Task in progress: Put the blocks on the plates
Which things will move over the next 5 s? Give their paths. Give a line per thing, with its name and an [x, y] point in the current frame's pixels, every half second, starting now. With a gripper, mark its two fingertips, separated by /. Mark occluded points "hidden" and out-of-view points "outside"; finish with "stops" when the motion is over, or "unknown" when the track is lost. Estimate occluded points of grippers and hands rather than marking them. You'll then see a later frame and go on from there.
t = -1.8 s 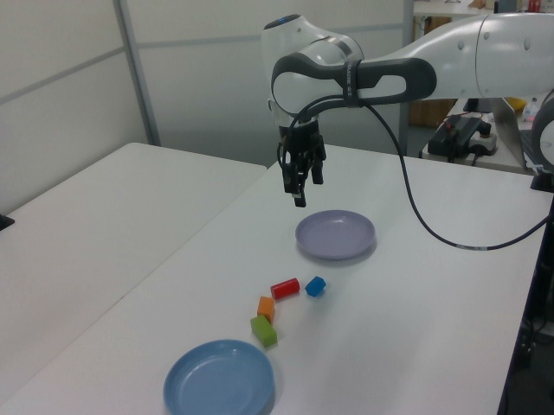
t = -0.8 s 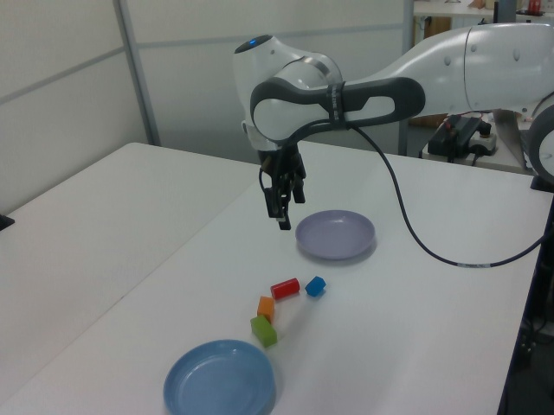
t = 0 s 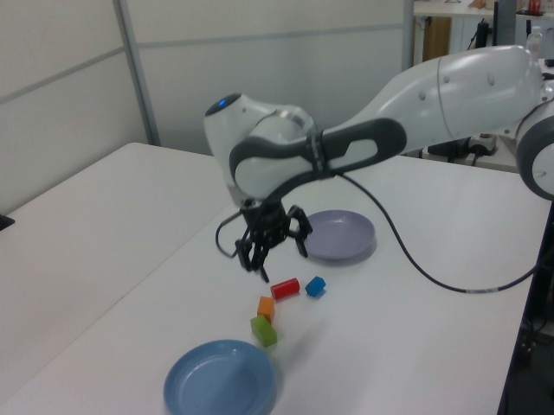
green block: [264, 331] [264, 331] [264, 331] [264, 331] [265, 331] [269, 328] [251, 307] [236, 338] [233, 363] [236, 367] [236, 367]
gripper: [303, 256]/[268, 278] [289, 294]/[252, 316] [288, 300]/[252, 322] [285, 311]/[250, 335] [281, 319]/[257, 336] [276, 322]/[263, 332] [258, 297]/[244, 306] [232, 333]/[218, 343] [237, 360]/[222, 373] [244, 338]/[210, 366] [273, 276]/[238, 296]

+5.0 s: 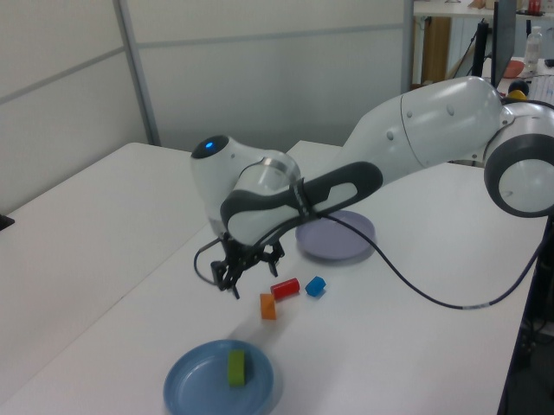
orange block: [268, 307] [268, 307] [268, 307] [269, 307] [265, 304] [241, 302] [211, 345] [210, 372] [212, 377] stops
gripper: [273, 276]/[238, 296] [284, 281]/[246, 294] [287, 298]/[248, 310] [290, 306]/[252, 318] [275, 307]/[257, 312] [250, 299]/[236, 303] [216, 346]/[199, 352] [217, 361]/[189, 377] [226, 331]/[190, 347] [275, 264]/[238, 275] [294, 270]/[259, 287]

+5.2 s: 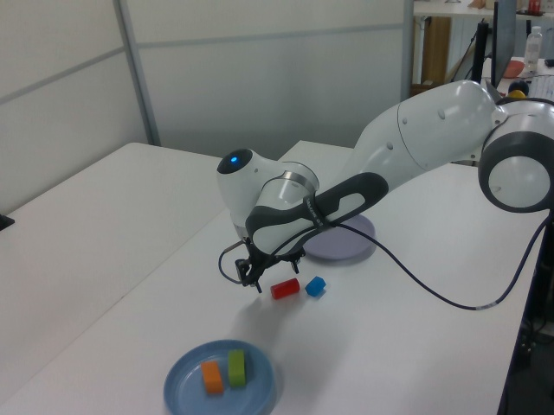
red cylinder block: [285, 289] [285, 289] [284, 283] [310, 230] [325, 235] [328, 234] [331, 238] [334, 243] [337, 247] stops
gripper: [295, 272]/[261, 290] [303, 279]/[270, 299] [297, 277]/[273, 291] [323, 227]/[298, 237] [339, 234]/[316, 242] [339, 224]/[307, 232] [330, 219]/[301, 231] [322, 250]/[303, 269] [324, 265]/[309, 288] [328, 272]/[316, 296] [325, 283]/[319, 295]

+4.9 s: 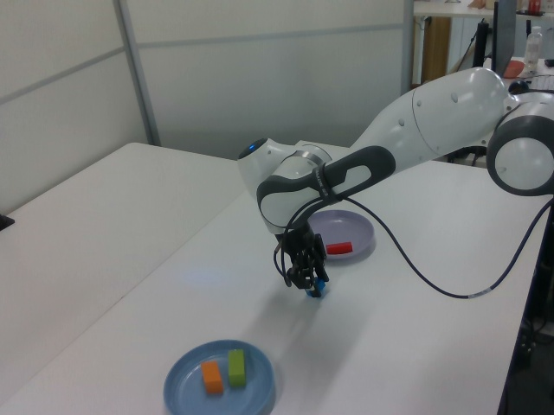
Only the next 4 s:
blue cube: [315, 286] [304, 270] [313, 227] [322, 223] [324, 227] stops
gripper: [326, 281]/[318, 296] [318, 274]/[312, 285] [324, 225]/[315, 233] [335, 221]/[326, 229] [338, 223]/[325, 234] [333, 206]/[311, 224] [315, 197]/[294, 218] [297, 209]/[278, 233] [294, 214]/[275, 237]

